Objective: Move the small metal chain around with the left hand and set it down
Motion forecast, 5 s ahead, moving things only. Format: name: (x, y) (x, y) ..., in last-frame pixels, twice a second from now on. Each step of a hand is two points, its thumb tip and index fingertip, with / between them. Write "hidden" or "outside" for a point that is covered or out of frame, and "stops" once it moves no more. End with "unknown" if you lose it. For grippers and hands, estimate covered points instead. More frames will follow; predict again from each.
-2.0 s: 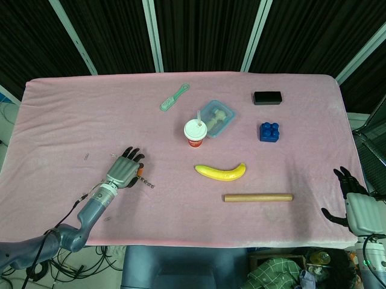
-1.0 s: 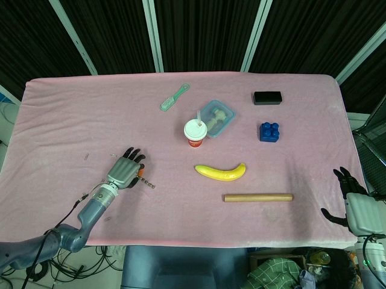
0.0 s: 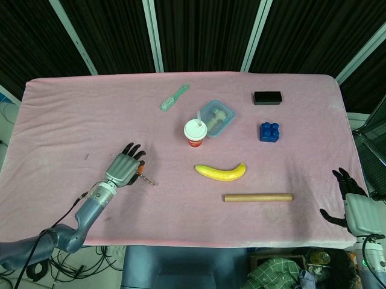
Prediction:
small metal chain: (146, 179) (138, 174) (123, 167) hidden hidden hidden hidden hidden hidden hidden hidden
left robot hand: (138, 175)/(139, 172) (130, 169)/(132, 166) (116, 163)/(118, 160) (104, 159)/(106, 156) (104, 151)/(107, 148) (113, 151)/(115, 148) (115, 150)/(117, 147) (102, 147)/(104, 144) (80, 151)/(83, 148) (82, 151)/(84, 148) (91, 152)/(93, 149)

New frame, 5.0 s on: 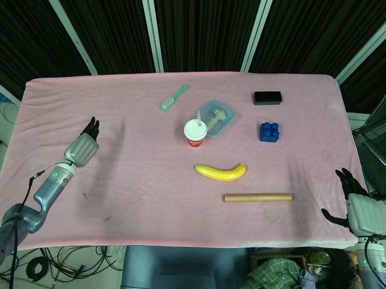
left robot hand: (91, 152)/(93, 149) (92, 152)/(94, 149) (96, 170)/(98, 167) (102, 177)/(104, 175) (104, 180)/(106, 177) (93, 184)/(95, 182) (83, 191)/(86, 189) (84, 196)/(87, 194) (88, 195)/(90, 193) (96, 201)/(99, 199) (107, 214)/(110, 212)

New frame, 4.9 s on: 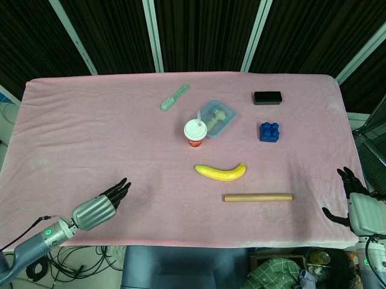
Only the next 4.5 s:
small metal chain: hidden hidden hidden hidden (107, 181) (117, 173) (138, 167) (142, 171) (134, 173) (134, 174)
metal paper clip: hidden hidden hidden hidden (112, 186) (124, 179) (144, 173) (148, 177) (143, 180) (142, 180)
metal paper clip: hidden hidden hidden hidden (112, 186) (124, 179) (144, 173) (148, 177) (143, 180) (142, 180)
metal paper clip: hidden hidden hidden hidden (112, 186) (124, 179) (144, 173) (148, 177) (143, 180) (142, 180)
metal paper clip: hidden hidden hidden hidden (112, 186) (124, 179) (144, 173) (148, 177) (143, 180) (142, 180)
metal paper clip: hidden hidden hidden hidden (112, 186) (124, 179) (144, 173) (148, 177) (143, 180) (142, 180)
left robot hand: (107, 213)/(110, 210) (109, 219)/(112, 217) (108, 222)/(111, 220) (108, 218)/(111, 215) (103, 194)/(106, 191) (110, 171)/(113, 168) (127, 165)/(130, 162) (131, 168)/(134, 164) (123, 170)/(126, 166) (119, 171)/(131, 144)

